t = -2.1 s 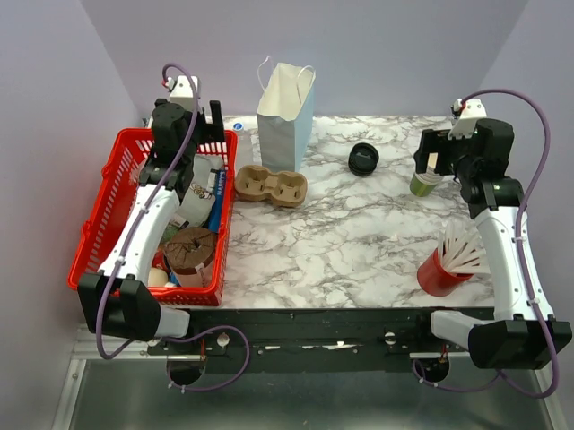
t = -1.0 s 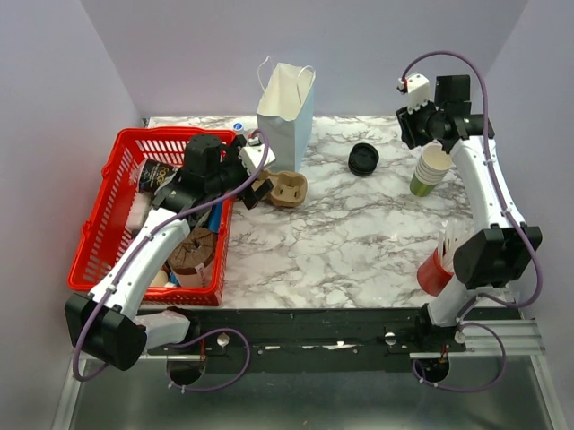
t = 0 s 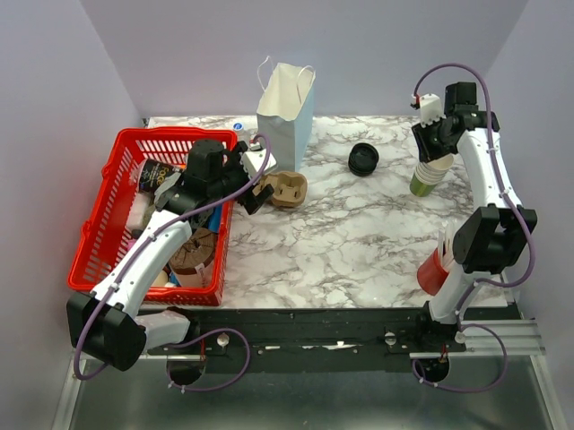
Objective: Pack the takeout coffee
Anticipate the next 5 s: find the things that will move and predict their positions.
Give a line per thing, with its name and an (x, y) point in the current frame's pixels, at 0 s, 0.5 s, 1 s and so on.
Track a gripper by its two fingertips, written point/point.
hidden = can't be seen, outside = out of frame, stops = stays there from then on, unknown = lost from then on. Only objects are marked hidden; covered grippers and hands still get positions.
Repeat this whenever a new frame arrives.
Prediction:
red shopping basket with groceries: (158, 216) (158, 216) (158, 216) (158, 216) (158, 216) (158, 216) (158, 216) (158, 216) (158, 216) (161, 211) (164, 206)
stack of green paper cups: (430, 173) (430, 173) (433, 173) (439, 175) (445, 173) (452, 172) (456, 171) (459, 171) (462, 171) (460, 175) (459, 179)
single green paper cup: (434, 165) (434, 165) (438, 165) (446, 166) (453, 165) (460, 163) (464, 162) (467, 162) (470, 162) (469, 166) (468, 171)
robot's left gripper: (256, 167)/(273, 195) (257, 166)/(273, 194) (257, 167)/(273, 195) (258, 169)/(274, 196) (261, 169)/(277, 197) (262, 168)/(278, 197) (264, 169)/(280, 197) (265, 173)/(281, 200) (267, 172)/(283, 200) (304, 147)/(318, 177) (388, 134)/(408, 149)
robot's right gripper: (421, 160)/(430, 155) (421, 162)/(426, 159) (424, 161)/(424, 161) (438, 159)/(438, 159) (448, 156)/(448, 156) (453, 157)/(453, 157) (456, 161)/(456, 161) (462, 156)/(462, 156) (472, 147)/(472, 147) (466, 156)/(466, 156) (467, 160)/(467, 160)

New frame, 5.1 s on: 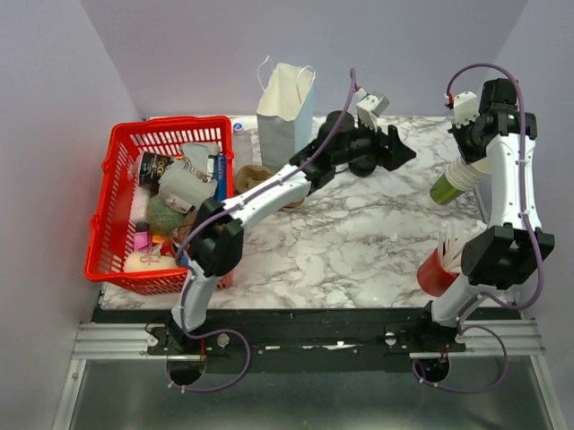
stack of green paper cups: (458, 179) (458, 181) (457, 187) (451, 198) (441, 203) (437, 202) stops
single green paper cup: (468, 171) (468, 173) (466, 180) (461, 190) (451, 195) (446, 194) (445, 193) (445, 193) (447, 197) stops
robot's left gripper: (393, 140)/(414, 152) (399, 170)/(419, 179) (432, 183)/(454, 198) (420, 187)/(442, 189) (421, 185)/(442, 184) (418, 185)/(439, 183) (418, 188)/(438, 186) (415, 189)/(435, 187) (410, 194)/(431, 192) (405, 199)/(426, 198) (376, 191)/(393, 205)
robot's right gripper: (468, 159)/(468, 159) (467, 161)/(467, 161) (465, 167)/(465, 167) (462, 177)/(462, 177) (444, 183)/(444, 183) (442, 181)/(442, 181) (443, 180)/(443, 180) (439, 182)/(439, 182) (441, 177)/(441, 177) (442, 178)/(451, 174) (429, 149)/(442, 144)

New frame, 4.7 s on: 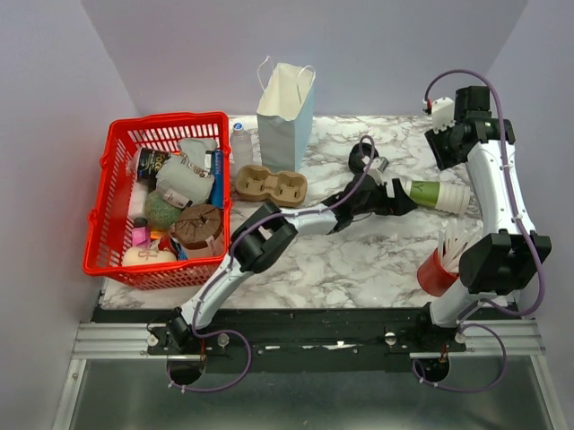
red shopping basket with groceries: (161, 202) (156, 200) (156, 200) (156, 200) (156, 200) (156, 200) (154, 200) (143, 200) stops
stack of green paper cups: (437, 196) (436, 200) (436, 202) (435, 206) (435, 210) (434, 208) (435, 201) (434, 194) (434, 194) (434, 196) (432, 200)
single green paper cup: (448, 198) (447, 202) (447, 204) (446, 208) (446, 211) (445, 210) (446, 202) (445, 194) (445, 194) (445, 197) (443, 201)
robot's left gripper: (394, 201)/(414, 203) (384, 185)/(395, 208) (414, 170)/(419, 198) (420, 190)/(420, 217) (414, 189)/(412, 217) (413, 190)/(413, 216) (397, 167)/(405, 186) (363, 136)/(371, 151) (353, 175)/(363, 189) (345, 176)/(356, 192) (344, 176)/(356, 192)
robot's right gripper: (439, 166)/(450, 161) (427, 149)/(441, 143) (435, 142)/(453, 137) (436, 138)/(456, 133) (437, 142)/(458, 137) (440, 142)/(461, 137) (453, 152)/(475, 148) (457, 175)/(480, 175) (452, 182)/(474, 184) (448, 183)/(470, 189) (447, 188)/(469, 195)

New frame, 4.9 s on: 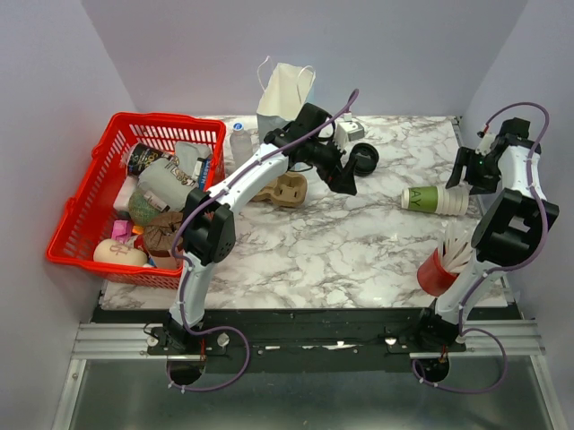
stack of green paper cups: (434, 200) (420, 202) (423, 195) (415, 198) (400, 207) (400, 207) (399, 210) (400, 211) (403, 210) stops
single green paper cup: (445, 201) (431, 202) (433, 192) (422, 192) (403, 200) (403, 200) (402, 203) (403, 203) (407, 198) (410, 173) (371, 206)
robot's left gripper: (345, 176)/(356, 192) (343, 178)/(354, 194) (340, 184)/(350, 200) (344, 179)/(357, 193) (345, 179)/(360, 185) (357, 183)/(371, 187) (370, 187)/(383, 191) (379, 194)/(391, 198) (379, 194)/(393, 197) (380, 185)/(393, 190) (335, 120)/(355, 131)
robot's right gripper: (447, 186)/(470, 193) (441, 193)/(451, 197) (435, 184)/(435, 184) (405, 185)/(405, 185) (395, 206)/(397, 203) (396, 204)/(398, 202) (398, 205)/(398, 205) (397, 206)/(397, 206) (400, 201)/(400, 201) (411, 161)/(411, 161) (370, 211)/(370, 211)

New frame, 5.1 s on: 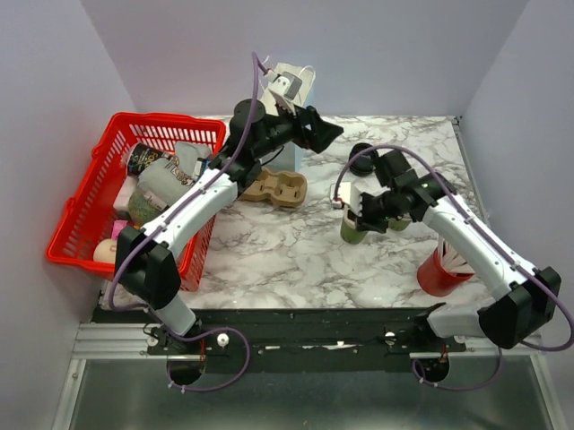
stack of green paper cups: (404, 208) (404, 208) (404, 208) (404, 208) (404, 208) (433, 192) (452, 188) (462, 195) stops
single green paper cup: (355, 224) (348, 227) stops
robot's left gripper: (318, 114)/(340, 126) (290, 126)/(314, 136) (288, 122)/(312, 134) (289, 126)/(312, 137) (289, 128)/(312, 139) (289, 129)/(312, 139) (292, 135)/(314, 145) (292, 139)/(314, 149) (293, 138)/(315, 149) (276, 142)/(299, 154) (265, 147)/(288, 158)
robot's right gripper: (357, 228)/(357, 228) (345, 243)/(345, 235) (368, 208)/(374, 191) (385, 211)/(396, 195) (393, 211)/(401, 200) (417, 193)/(418, 193) (447, 191)/(447, 191) (446, 198)/(460, 193) (407, 171)/(421, 160) (348, 145)/(357, 141) (334, 155)/(341, 152)

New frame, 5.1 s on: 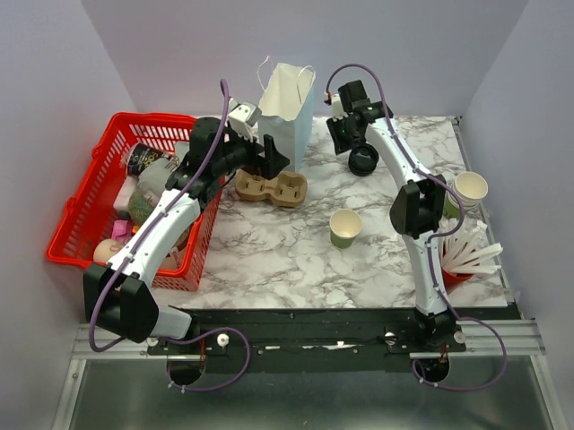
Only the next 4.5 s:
black cup lid: (364, 157) (364, 157) (364, 157) (364, 157) (364, 156) (363, 154) (366, 153) (370, 150) (370, 146) (365, 153)
robot's right gripper: (336, 153)/(343, 150) (346, 152)/(353, 149) (353, 153)/(356, 152) (349, 154)/(354, 153) (349, 154)/(353, 153) (350, 155)/(350, 155) (352, 150)/(352, 150) (363, 146)/(363, 146) (362, 146)/(362, 146) (348, 148)/(356, 142)

